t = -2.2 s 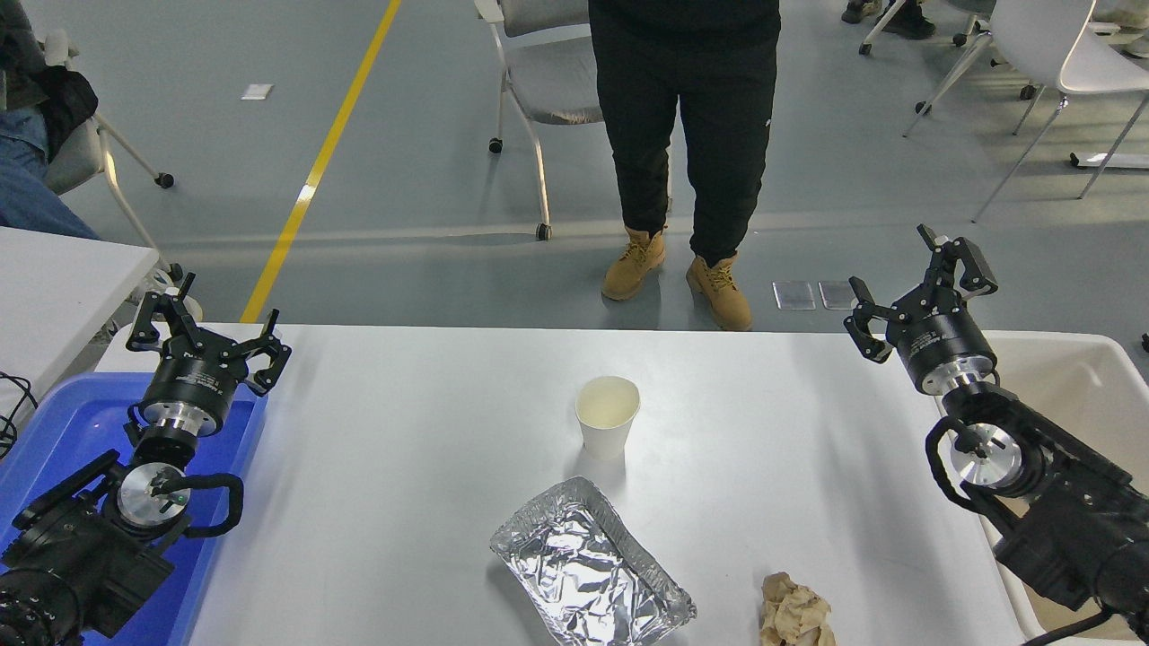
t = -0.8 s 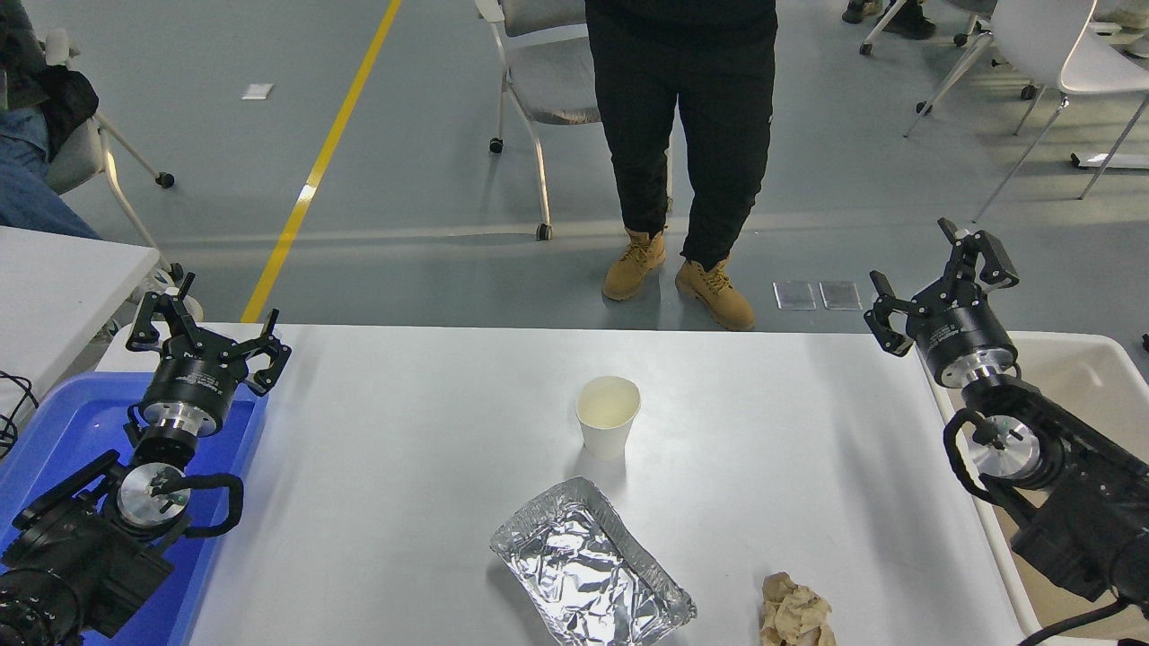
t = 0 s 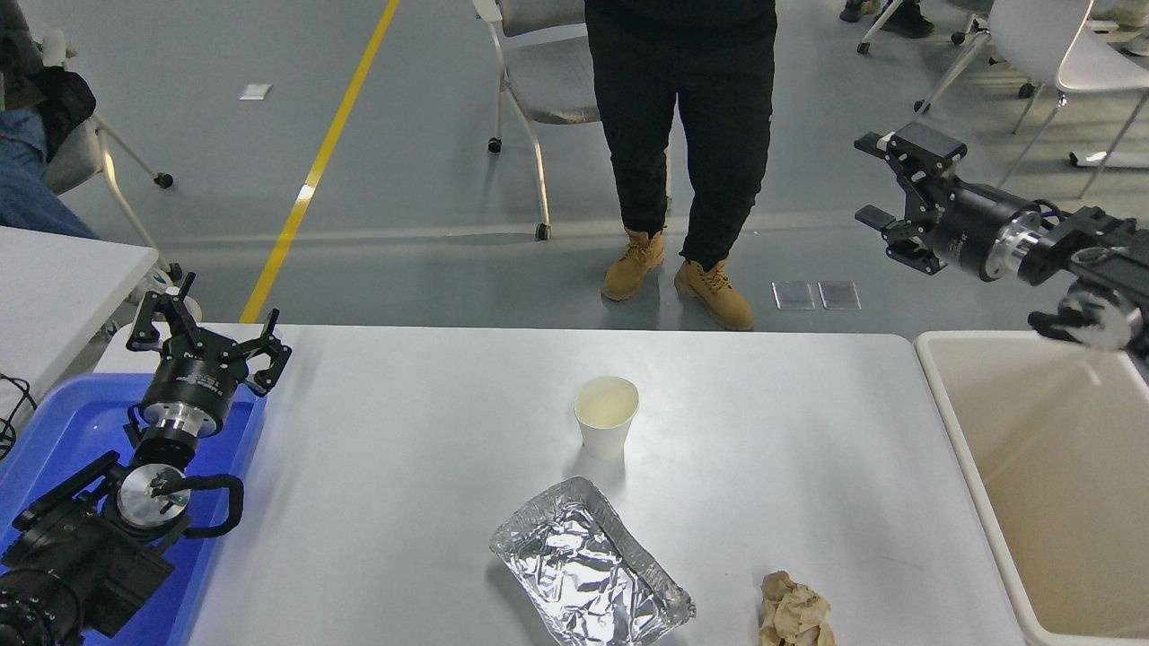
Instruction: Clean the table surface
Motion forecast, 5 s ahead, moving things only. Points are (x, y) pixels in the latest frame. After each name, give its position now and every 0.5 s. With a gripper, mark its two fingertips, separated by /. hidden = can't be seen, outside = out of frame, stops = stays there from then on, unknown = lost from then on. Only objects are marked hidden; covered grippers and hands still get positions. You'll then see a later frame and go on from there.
white paper cup: (607, 418) (607, 418) (607, 418) (607, 418) (607, 418) (607, 418) (608, 419) (615, 428) (620, 441) (615, 422) (623, 315)
robot's right gripper: (866, 136)/(859, 203) (706, 174)/(756, 194) (585, 281)/(640, 261) (606, 333)/(658, 314) (602, 379)/(651, 360) (605, 414)/(653, 395) (610, 419)/(652, 402) (619, 435)/(652, 420) (628, 440)/(628, 440) (627, 432)/(627, 432) (624, 314)/(624, 314)

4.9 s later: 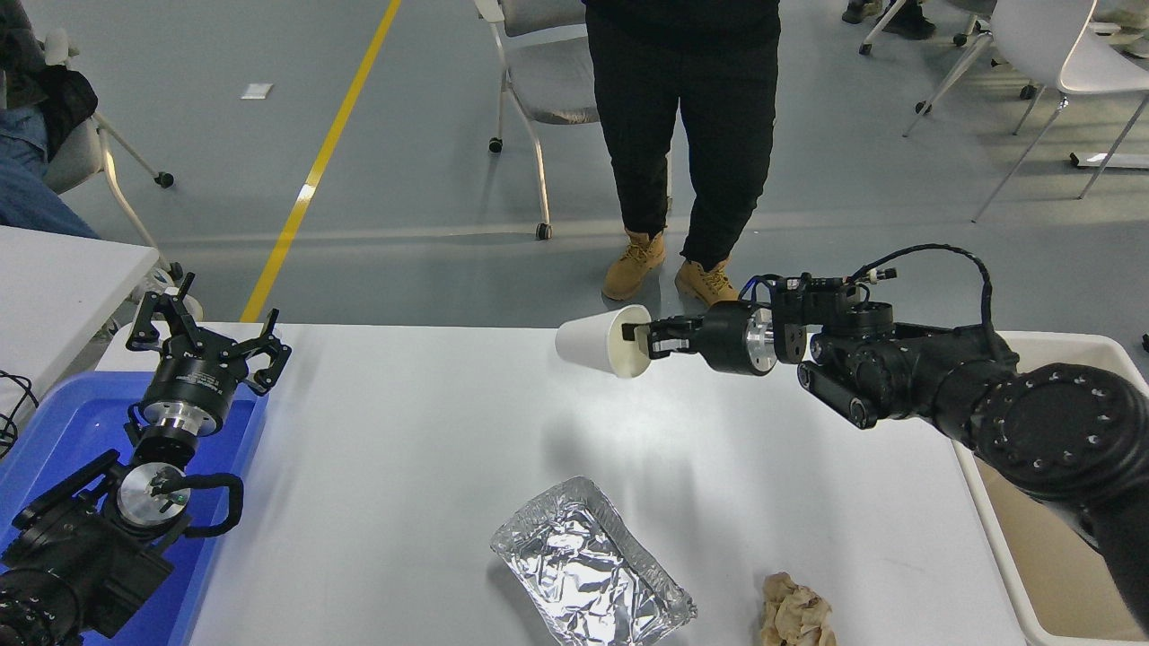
white paper cup: (605, 343) (696, 202) (918, 154) (1071, 232) (1129, 307) hidden hidden (1045, 474) (1048, 474) hidden hidden
robot's right gripper: (616, 343)/(616, 343) (714, 196)/(714, 196) (927, 158)/(927, 158) (1079, 227)/(1079, 227) outside outside (1139, 475)/(1139, 475) (1063, 482)/(1063, 482) (1081, 465)/(1108, 493) (1089, 446)/(1147, 506) (1120, 377)/outside

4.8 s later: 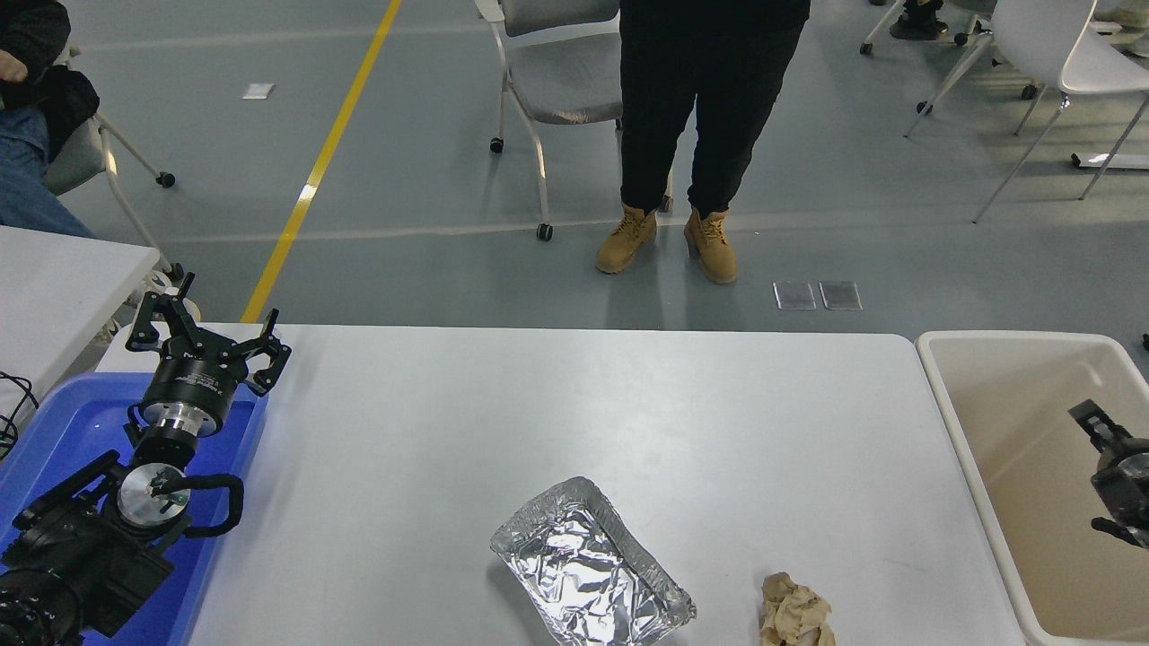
robot's right gripper: (1097, 408)/outside outside outside outside/(1109, 115) (1125, 50)/(1030, 115) (1052, 159)/(965, 204) (1023, 208)/(941, 249) (1040, 178)/(961, 229) (1052, 84)/(1002, 160) (904, 97)/(921, 159) (694, 204)/(751, 212)

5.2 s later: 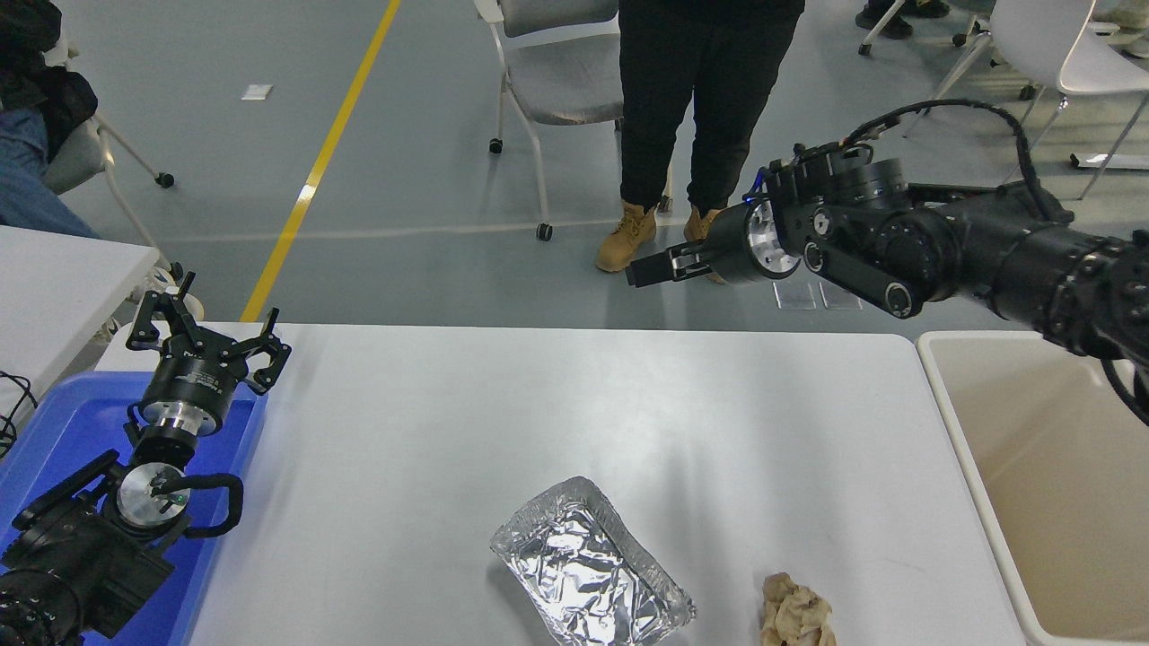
aluminum foil tray: (591, 571) (591, 571) (591, 571) (591, 571) (591, 571) (593, 553) (599, 442) (672, 223) (913, 130) (1114, 193) (1147, 337)
robot's right gripper: (636, 256)/(694, 246) (603, 459)/(648, 415) (600, 560)/(643, 516) (589, 568)/(630, 536) (613, 569)/(646, 540) (638, 569)/(638, 569) (620, 483)/(620, 483) (665, 257)/(665, 257) (930, 159)/(930, 159) (1141, 228)/(1141, 228) outside

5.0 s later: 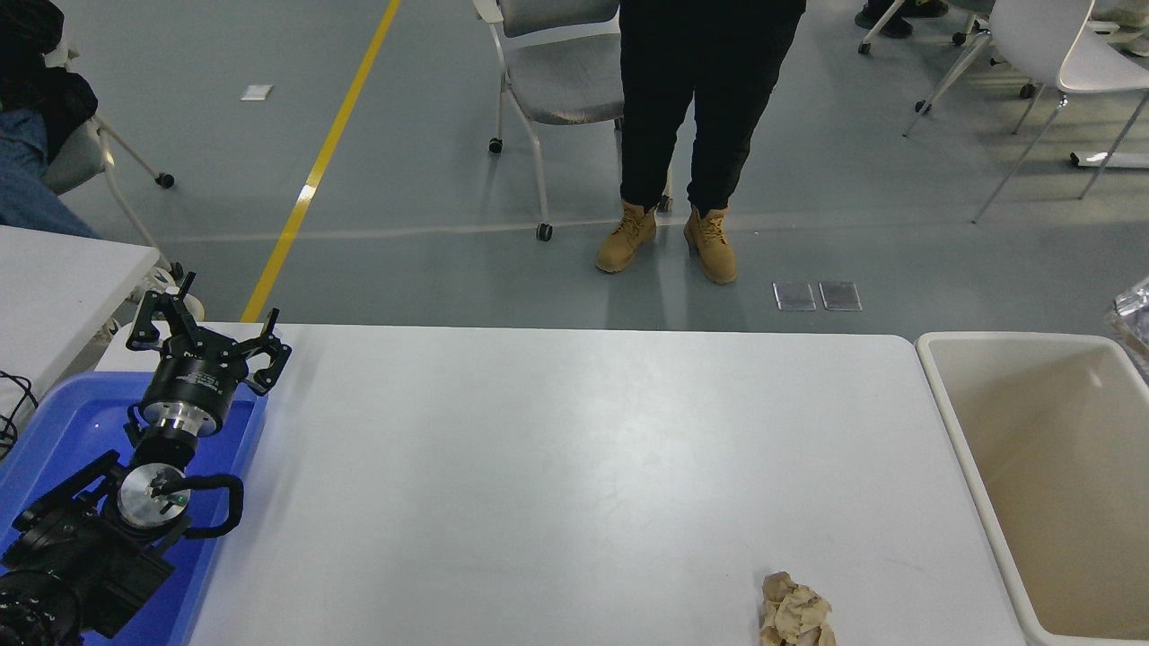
aluminum foil tray: (1147, 336) (1141, 411) (1114, 444) (1061, 484) hidden hidden hidden hidden hidden hidden hidden
robot's right gripper: outside outside (1143, 484)/(1143, 484) (1125, 479)/(1147, 496) (1122, 462)/outside outside outside outside outside/(1071, 129) (1063, 156)/(989, 220) (1068, 162)/(986, 218)

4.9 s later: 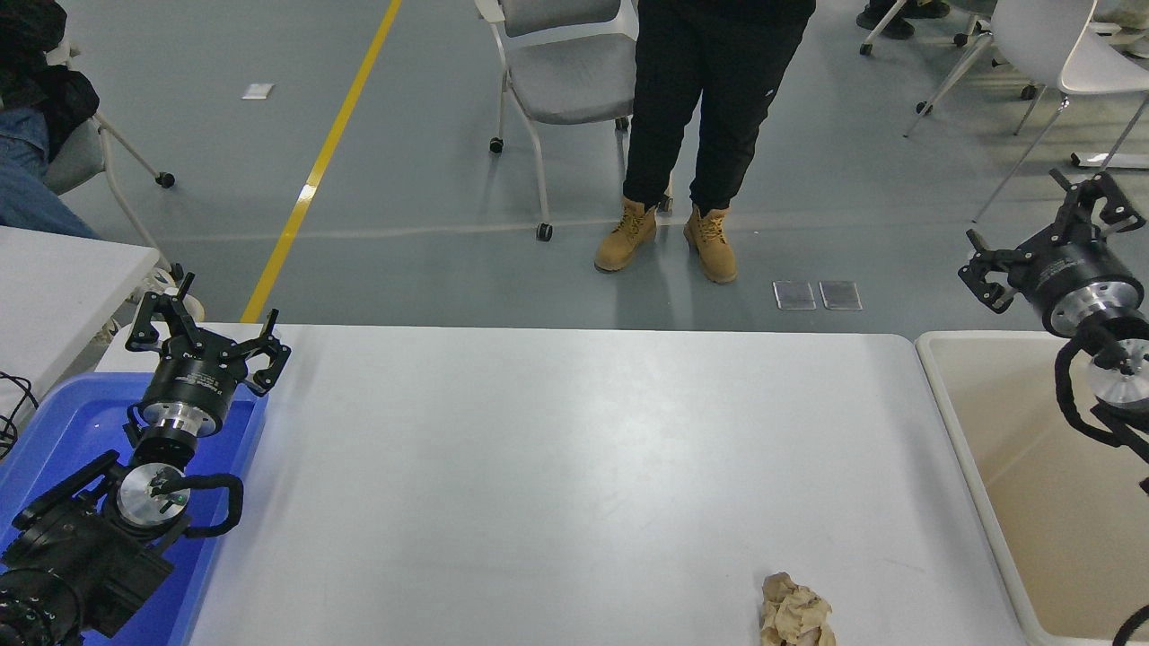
robot's right gripper: (1067, 165)/(985, 220) (1073, 158)/(991, 215) (1114, 134)/(1041, 203) (991, 165)/(1001, 228) (895, 288)/(946, 319) (887, 500)/(946, 482) (851, 598)/(899, 563) (799, 628)/(846, 601) (788, 627)/(836, 606) (786, 644)/(836, 627) (771, 635)/(789, 629)

